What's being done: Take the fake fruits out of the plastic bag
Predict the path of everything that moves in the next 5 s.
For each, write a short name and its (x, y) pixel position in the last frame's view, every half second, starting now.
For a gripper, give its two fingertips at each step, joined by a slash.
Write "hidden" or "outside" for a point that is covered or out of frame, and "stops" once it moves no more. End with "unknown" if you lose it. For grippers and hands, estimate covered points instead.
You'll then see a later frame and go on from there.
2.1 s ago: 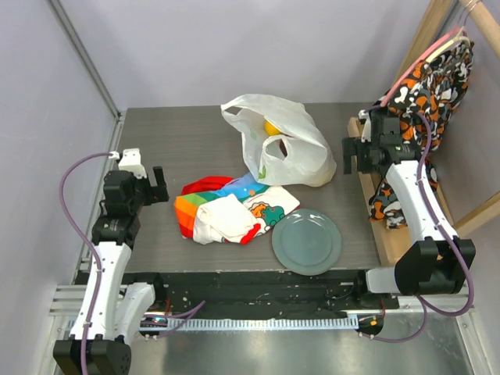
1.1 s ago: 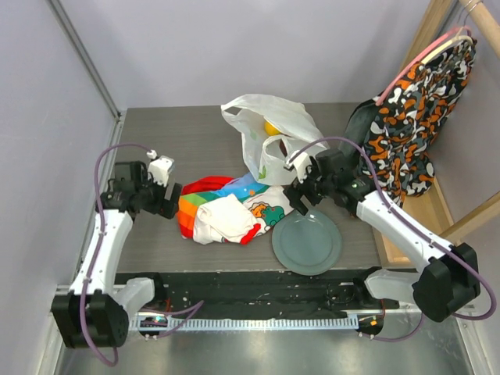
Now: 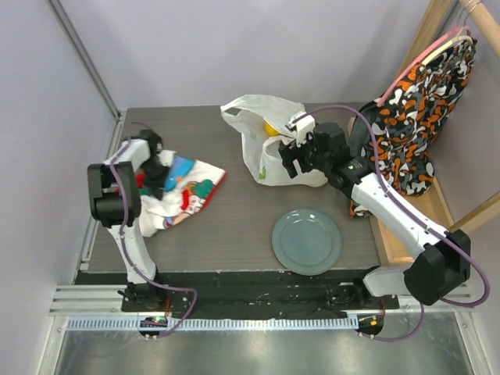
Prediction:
rainbow patterned cloth: (168, 194) (139, 193) (131, 194) stops
grey-green plate: (306, 242) (306, 242) (306, 242) (291, 238) (269, 232) (248, 226) (237, 223) (231, 221) stops
robot's left gripper: (161, 199)/(161, 199) (188, 175)/(202, 177) (257, 220)/(271, 222) (279, 236)/(282, 236) (256, 233)/(257, 233) (215, 223)/(216, 223) (186, 217)/(204, 214) (187, 100)/(208, 109) (231, 117)/(246, 130) (235, 111)/(235, 111) (231, 115)/(232, 115)
robot's right gripper: (284, 163)/(304, 148) (304, 218)/(312, 196) (318, 177)/(339, 167) (320, 181)/(342, 172) (317, 186)/(339, 177) (313, 188)/(333, 180) (293, 188)/(312, 177) (280, 179)/(300, 170) (278, 181)/(298, 173) (264, 161)/(283, 156) (261, 167)/(265, 166)

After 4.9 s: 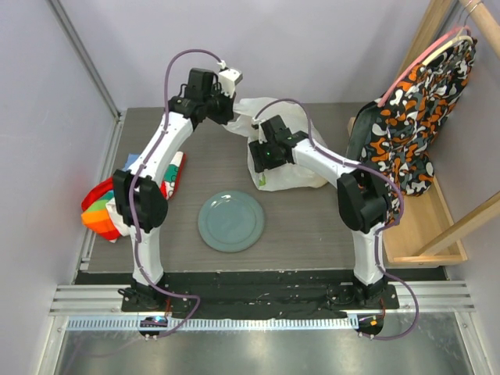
white plastic bag: (281, 146) (250, 125) (246, 136) (244, 151) (239, 152) (236, 156) (236, 158) (236, 160) (233, 172) stops
yellow fake lemon: hidden hidden hidden hidden (214, 159) hidden hidden hidden (209, 182) (211, 183) hidden
robot's left gripper: (232, 116)/(233, 116) (194, 80)/(195, 81) (194, 121)/(195, 121) (207, 176)/(207, 176) (204, 165)/(204, 165) (198, 173)/(198, 173) (198, 178)/(199, 178) (199, 184)/(199, 184) (202, 189)/(203, 189) (196, 194)/(199, 193) (195, 193)/(201, 192)
robot's right gripper: (257, 170)/(269, 166) (267, 98)/(267, 98) (295, 131)/(295, 131) (280, 156)/(291, 141) (244, 182)/(251, 173) (226, 174)/(237, 165) (217, 184)/(227, 177) (219, 175)/(232, 171) (230, 149)/(248, 142) (216, 179)/(229, 168) (216, 181)/(234, 167)

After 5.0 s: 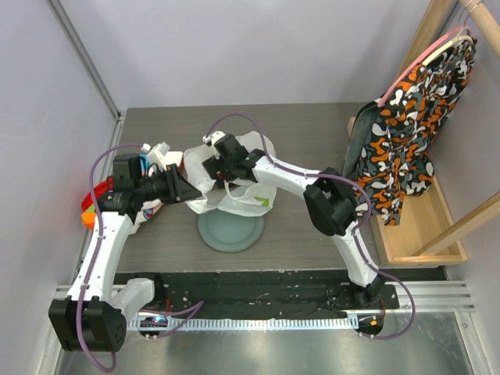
dark red fake apple: (224, 177) hidden hidden (234, 180) (233, 180) (232, 180) (230, 178) hidden (231, 174) (225, 180) (220, 214)
robot's left gripper: (195, 193)/(201, 192) (196, 192)/(201, 191) (195, 190)/(200, 188) (192, 188)/(196, 187) (193, 188)/(197, 187) (196, 179)/(196, 179) (196, 175)/(196, 175) (196, 179)/(196, 179) (195, 179)/(196, 178) (194, 167)/(194, 167) (192, 146)/(192, 146)
robot's right gripper: (216, 181)/(234, 168) (224, 170)/(227, 168) (213, 185)/(217, 180) (239, 185)/(244, 180) (240, 178)/(248, 168) (227, 185)/(231, 178) (218, 182)/(231, 166) (228, 186)/(243, 169) (230, 176)/(241, 162) (230, 191)/(233, 172) (223, 219)/(224, 203)

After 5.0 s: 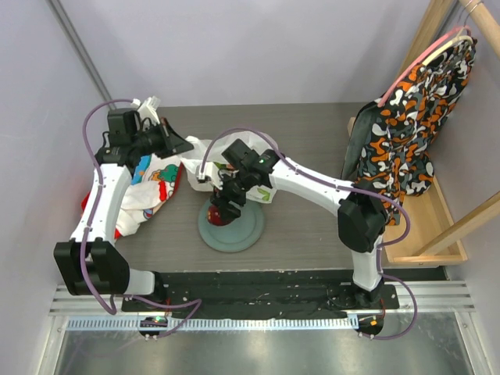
white plastic bag: (231, 166) (229, 164) (230, 168) (230, 175) (234, 175) (240, 172) (239, 171) (238, 169) (236, 166) (233, 167) (234, 170)
robot's left gripper: (192, 146)/(192, 146) (191, 153)/(191, 153) (192, 166)/(192, 166) (194, 183)/(194, 183) (192, 187)/(193, 187) (194, 190)/(194, 190) (194, 187)/(194, 187) (194, 186)/(194, 186) (196, 189)/(196, 188) (198, 197)/(198, 197) (204, 205)/(204, 205)
robot's right gripper: (223, 219)/(224, 203) (222, 209)/(227, 192) (241, 196)/(249, 176) (232, 179)/(238, 170) (260, 180)/(270, 172) (263, 170)/(276, 158) (244, 184)/(249, 177) (264, 173)/(281, 164) (256, 166)/(279, 161) (265, 166)/(272, 165) (263, 183)/(278, 178)

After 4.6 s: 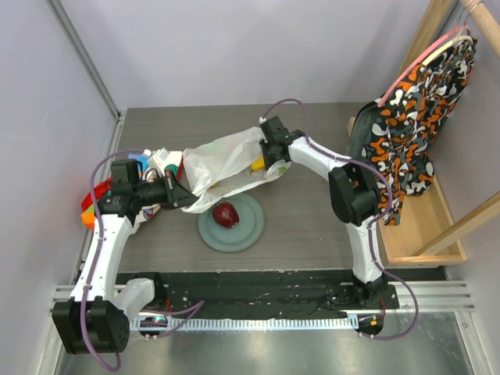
white plastic bag: (233, 168) (234, 170) (236, 173) (235, 172) (234, 172) (234, 172) (228, 173) (220, 175) (221, 174) (225, 177) (224, 184)
yellow fake lemon: (213, 182) (215, 184) (216, 186) (216, 185) (216, 185) (216, 184) (212, 188) (208, 193) hidden hidden hidden
long yellow fake fruit: (260, 163) (262, 166) (263, 168) (261, 168) (258, 168) (259, 167) (256, 167) (252, 167) (249, 167) (245, 165) hidden
pink-orange fake peach: hidden hidden hidden hidden (235, 167) (236, 168) (234, 171) (230, 175) (229, 174) (229, 175) (228, 178)
robot's left gripper: (199, 199)/(199, 199) (205, 206)/(206, 206) (206, 202)/(207, 202) (207, 197)/(207, 197) (206, 198)/(207, 198) (206, 197)/(206, 197) (202, 203)/(202, 204) (203, 212)/(203, 212) (205, 210)/(205, 210) (204, 211)/(204, 212) (193, 215)/(193, 215)
robot's right gripper: (267, 169)/(272, 168) (258, 183)/(277, 177) (254, 171)/(277, 166) (240, 181)/(251, 176) (235, 175)/(257, 167) (247, 165)/(270, 157) (251, 165)/(274, 156) (247, 164)/(269, 156) (249, 163)/(261, 159) (257, 171)/(257, 170) (229, 188)/(236, 180)

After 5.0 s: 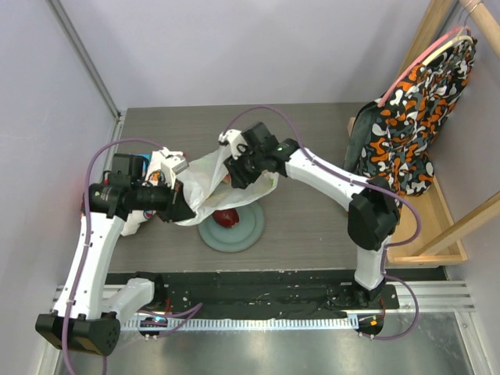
white plastic bag: (224, 184) (216, 186) (209, 187) (206, 186) (205, 188) (207, 194) (207, 195) (206, 195) (203, 195) stops
yellow fake lemon: hidden hidden (191, 197) (191, 200) (189, 202) (188, 204) (184, 206) (183, 205) (180, 201) hidden hidden
pink-orange fake peach: (228, 178) hidden hidden hidden hidden hidden hidden hidden hidden (201, 191) (202, 191)
robot's left gripper: (195, 215)/(195, 215) (171, 213)/(171, 213) (171, 213)/(172, 214) (172, 212)/(173, 212) (172, 212)/(173, 213) (174, 212)/(174, 212) (174, 212)/(174, 212) (174, 212)/(174, 212) (175, 210)/(175, 211) (174, 212)/(175, 212) (176, 201)/(177, 201)
robot's right gripper: (233, 187)/(239, 179) (194, 193)/(204, 185) (182, 188)/(194, 182) (183, 186)/(185, 185) (182, 196)/(193, 186) (178, 214)/(182, 197) (181, 213)/(187, 197) (178, 214)/(185, 199) (165, 208)/(176, 195) (181, 200)/(184, 197) (178, 192)/(186, 184)

